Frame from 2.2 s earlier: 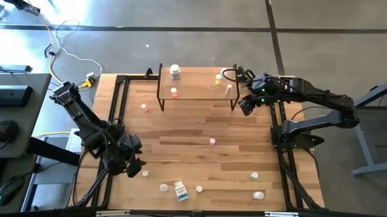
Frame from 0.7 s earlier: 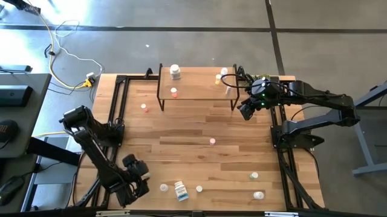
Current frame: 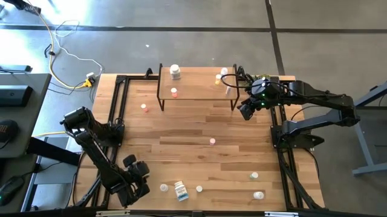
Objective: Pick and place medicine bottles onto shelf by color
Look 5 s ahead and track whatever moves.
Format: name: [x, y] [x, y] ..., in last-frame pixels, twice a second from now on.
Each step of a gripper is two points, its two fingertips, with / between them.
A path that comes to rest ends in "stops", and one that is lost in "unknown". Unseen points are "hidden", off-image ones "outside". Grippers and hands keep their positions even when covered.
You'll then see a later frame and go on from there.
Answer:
small green bottle with white cap: [146, 174] [150, 167] [153, 161] [158, 145] [161, 124] [161, 99] [158, 84] hidden hidden hidden hidden
robot's left gripper: [146, 170]/[148, 175] [146, 171]/[148, 174] [153, 163]/[154, 166] [160, 144]/[162, 148] [163, 123]/[164, 127] [162, 96]/[164, 99] [155, 73]/[158, 76] [163, 75]/[166, 77] [164, 82]/[167, 85] stops

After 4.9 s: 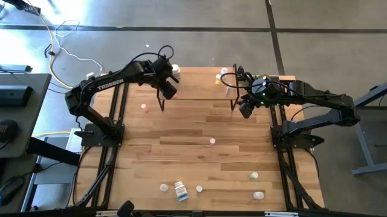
robot's left gripper: [165, 84]/[168, 87] [165, 84]/[168, 87] [164, 83]/[169, 88] [164, 81]/[170, 87] [160, 74]/[166, 80] [164, 93]/[169, 100] [165, 114]/[168, 121] [165, 130]/[166, 138] stops
robot's right gripper: [237, 103]/[241, 98] [237, 103]/[241, 98] [237, 103]/[241, 98] [237, 103]/[241, 98] [237, 106]/[240, 102] [241, 115]/[245, 111] [237, 129]/[242, 125] [223, 138]/[227, 134] [212, 145]/[218, 139] [209, 144]/[216, 138] [210, 143]/[215, 139]

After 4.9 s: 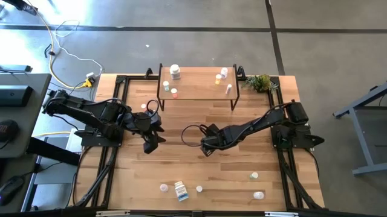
small pink bottle with white cap: hidden hidden hidden [206, 133] [204, 108] [209, 86] [216, 84] [218, 88] [220, 85] [224, 76] hidden
robot's left gripper: [164, 132]/[166, 141] [164, 132]/[166, 141] [164, 131]/[166, 140] [166, 123]/[168, 132] [167, 116]/[170, 123] [166, 111]/[171, 117] [166, 111]/[171, 117] [167, 111]/[172, 117] stops
robot's right gripper: [210, 144]/[216, 139] [211, 143]/[214, 141] [210, 145]/[213, 143] [206, 133]/[209, 131] [204, 109]/[207, 106] [209, 88]/[211, 84] [217, 87]/[219, 84] [216, 92]/[217, 88] [218, 88]/[219, 84] [227, 77]/[229, 73] [232, 78]/[234, 75]

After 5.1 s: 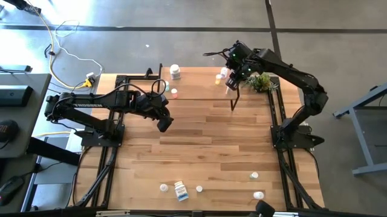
robot's left gripper: [169, 113]/[173, 119] [169, 113]/[173, 120] [169, 113]/[173, 119] [169, 113]/[173, 120] [169, 113]/[173, 119] [169, 113]/[173, 120] [167, 121]/[170, 129] [164, 127]/[166, 136] [164, 137]/[164, 146] [165, 148]/[164, 158] [159, 159]/[159, 168]
robot's right gripper: [231, 78]/[233, 75] [229, 81]/[232, 78] [230, 82]/[232, 79] [229, 83]/[233, 78] [229, 80]/[233, 76] [229, 72]/[233, 68] [231, 78]/[236, 73] [227, 87]/[232, 83] [226, 112]/[232, 106] [225, 139]/[231, 134] [206, 152]/[210, 147]

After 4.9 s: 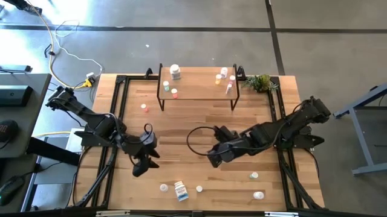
white medicine bottle: [164, 188] [164, 188] [164, 188] [164, 188] [164, 188] hidden hidden hidden [173, 149] [175, 134] [177, 108]
robot's left gripper: [159, 158]/[159, 167] [157, 161]/[159, 168] [157, 168]/[158, 179] [160, 172]/[161, 182] [164, 179]/[164, 189] [165, 182]/[165, 192] [165, 184]/[165, 191] [166, 180]/[166, 186] [173, 157]/[173, 163] [177, 124]/[178, 130] [178, 93]/[180, 99]
robot's right gripper: [208, 152]/[213, 147] [199, 153]/[203, 147] [199, 152]/[202, 146] [200, 150]/[203, 143] [201, 149]/[204, 143] [201, 150]/[204, 143] [201, 150]/[204, 143] [202, 152]/[205, 146] [203, 144]/[207, 138] [203, 134]/[207, 129] [202, 114]/[208, 110]

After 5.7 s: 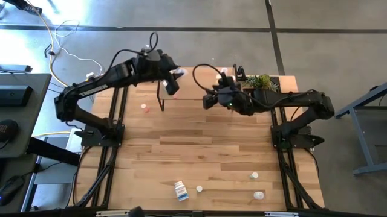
white medicine bottle: [181, 72] hidden hidden hidden hidden hidden [187, 84] stops
robot's left gripper: [181, 68]/[183, 74] [185, 72]/[188, 77] [187, 80]/[189, 84] [187, 81]/[189, 85] [186, 79]/[189, 85] [186, 73]/[191, 81] [186, 79]/[190, 87] [182, 96]/[184, 104] [175, 109]/[176, 117] [170, 115]/[171, 123] [169, 124]/[169, 133]
robot's right gripper: [206, 89]/[212, 87] [206, 85]/[213, 83] [208, 85]/[214, 83] [208, 85]/[214, 83] [209, 86]/[215, 83] [213, 90]/[219, 88] [218, 105]/[224, 102] [221, 119]/[227, 116] [229, 131]/[235, 128] [238, 144]/[244, 141] [247, 161]/[254, 158]

